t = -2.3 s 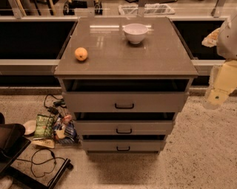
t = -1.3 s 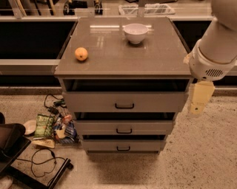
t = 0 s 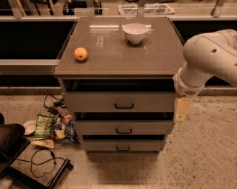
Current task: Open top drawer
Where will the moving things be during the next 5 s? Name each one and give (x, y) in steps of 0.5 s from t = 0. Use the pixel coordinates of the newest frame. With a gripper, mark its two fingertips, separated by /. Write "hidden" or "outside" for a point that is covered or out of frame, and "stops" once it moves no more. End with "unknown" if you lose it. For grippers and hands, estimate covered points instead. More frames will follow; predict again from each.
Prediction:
grey top drawer: (125, 98) (125, 98) (125, 98) (125, 98) (125, 98) (125, 98) (125, 98) (125, 102) (125, 105) stops
robot gripper with yellow fingers: (179, 121)/(178, 109) (175, 128)/(174, 116) (172, 130)/(172, 118) (171, 129)/(171, 117) (169, 127)/(169, 115) (168, 125)/(167, 113) (166, 122)/(166, 111) (170, 117)/(170, 111) (173, 118)/(172, 113) (174, 127)/(173, 116) (175, 137)/(173, 124)

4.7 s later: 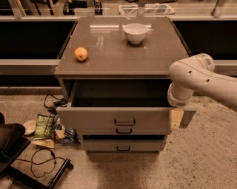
grey top drawer: (125, 105) (125, 106) (126, 110) (126, 113) (126, 114) (126, 115) (126, 116) (126, 116) (126, 120) (126, 126) (127, 130)
robot gripper with yellow fingers: (174, 130)/(173, 118) (175, 140)/(174, 127) (175, 138)/(174, 131) (177, 140)/(176, 134) (177, 140)/(176, 134) (177, 142)/(176, 135) (177, 147)/(176, 137) (179, 156)/(178, 142) (181, 166)/(180, 153) (183, 173)/(182, 163) (184, 175)/(183, 167)

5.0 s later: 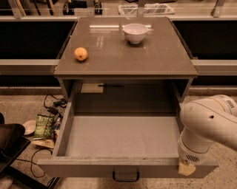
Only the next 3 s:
robot gripper with yellow fingers: (184, 175)/(183, 167) (186, 176)/(184, 169) (186, 177)/(184, 169) (183, 185)/(182, 172) (187, 186)/(186, 170) (193, 184)/(192, 165) (200, 181)/(198, 159)

